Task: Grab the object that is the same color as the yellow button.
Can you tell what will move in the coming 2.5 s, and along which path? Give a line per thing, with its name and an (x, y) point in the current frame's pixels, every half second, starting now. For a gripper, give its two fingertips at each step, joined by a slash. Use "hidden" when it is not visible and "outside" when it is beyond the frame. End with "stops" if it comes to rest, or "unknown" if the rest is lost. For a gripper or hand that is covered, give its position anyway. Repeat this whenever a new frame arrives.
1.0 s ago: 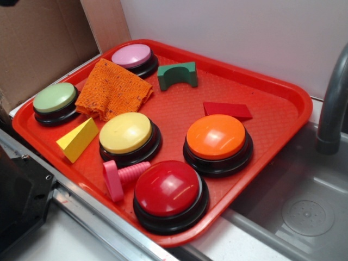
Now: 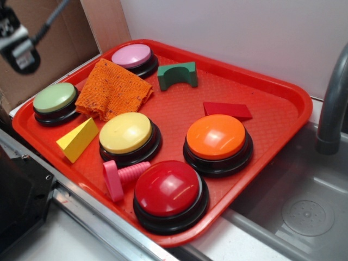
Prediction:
yellow triangular block: (78, 140) (78, 140) (78, 140) (77, 139) (73, 135) (73, 114)
robot's right gripper: (15, 47)/(34, 64) (36, 106)/(58, 127) (51, 138)/(75, 160) (64, 146)/(88, 168) (65, 150)/(84, 166) (59, 130)/(77, 146)

